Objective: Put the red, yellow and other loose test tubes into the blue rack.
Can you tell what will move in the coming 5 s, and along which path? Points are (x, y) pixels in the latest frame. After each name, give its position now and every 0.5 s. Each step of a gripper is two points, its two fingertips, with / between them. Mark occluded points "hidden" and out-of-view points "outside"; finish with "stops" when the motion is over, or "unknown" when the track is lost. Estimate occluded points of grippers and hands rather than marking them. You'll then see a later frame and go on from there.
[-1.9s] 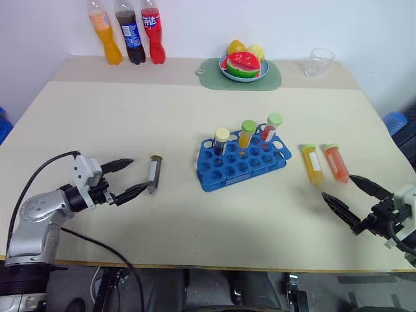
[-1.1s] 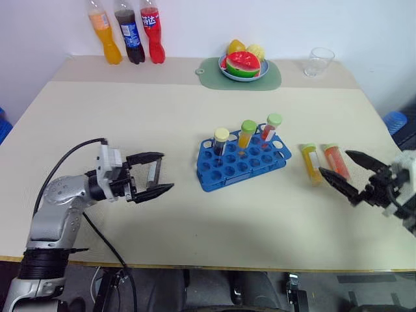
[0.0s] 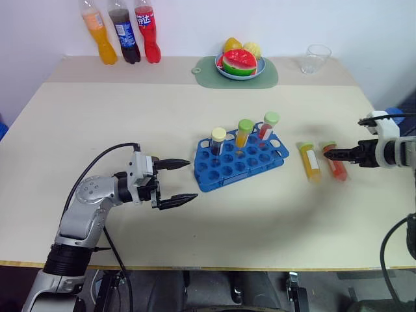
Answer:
red test tube with green cap: (336, 161) (338, 160) (328, 143) (293, 131) (278, 132) (277, 133) (279, 133) (279, 133) (280, 134) (282, 142) (284, 148)
left gripper: (191, 162)/(198, 194) (191, 164)/(199, 196) (188, 158)/(198, 189) (192, 155)/(200, 187) (192, 156)/(200, 188) (191, 157)/(200, 188) (192, 157)/(201, 188) (193, 159)/(203, 190) (193, 160)/(204, 190) stops
right gripper: (323, 155)/(336, 152) (328, 157)/(338, 154) (319, 140)/(333, 136) (284, 128)/(301, 125) (271, 129)/(286, 126) (259, 138)/(284, 129) (260, 141)/(286, 128) (264, 137)/(285, 126) (268, 135)/(285, 126) (270, 142)/(287, 135) (278, 161)/(298, 147)

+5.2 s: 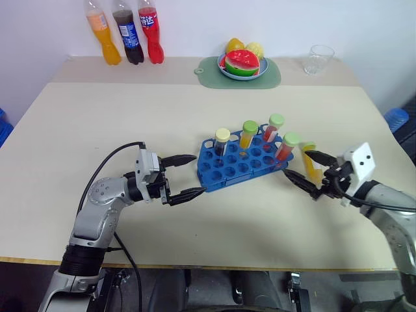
yellow test tube with green cap: (313, 163) (314, 163) (316, 163) (318, 168) (324, 198) (266, 156) (254, 142) (254, 146) (258, 154) (259, 158) (259, 158)
left gripper: (197, 157)/(207, 189) (197, 158)/(207, 190) (197, 161)/(208, 192) (198, 161)/(209, 193) (201, 159)/(210, 190) (200, 162)/(209, 192) (195, 163)/(205, 192) (193, 163)/(203, 192) (193, 162)/(203, 191) (185, 154)/(189, 173) (171, 140)/(166, 142)
right gripper: (282, 169)/(304, 151) (295, 166)/(314, 153) (302, 162)/(316, 153) (307, 166)/(317, 159) (313, 198)/(322, 187) (255, 155)/(271, 145) (244, 138)/(260, 132) (245, 142)/(261, 138) (240, 150)/(267, 141) (249, 171)/(277, 153) (269, 197)/(287, 170)

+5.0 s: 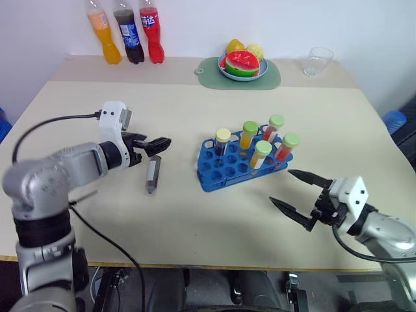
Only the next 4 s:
dark test tube with cream cap: (153, 174) (153, 175) (155, 174) (176, 167) (196, 158) (219, 159) (233, 158) (240, 159) (237, 165)
left gripper: (171, 140)/(166, 142) (173, 152)/(159, 154) (178, 162)/(155, 162) (185, 155)/(180, 158) (201, 143)/(207, 151) (225, 146)/(230, 155) (239, 146)/(244, 156) (245, 146)/(251, 158) (236, 141)/(244, 168)
right gripper: (269, 197)/(287, 170) (264, 193)/(280, 163) (260, 192)/(275, 162) (262, 191)/(279, 162) (265, 187)/(285, 160) (273, 195)/(296, 171) (280, 206)/(306, 182) (283, 210)/(311, 187) (281, 203)/(309, 180)

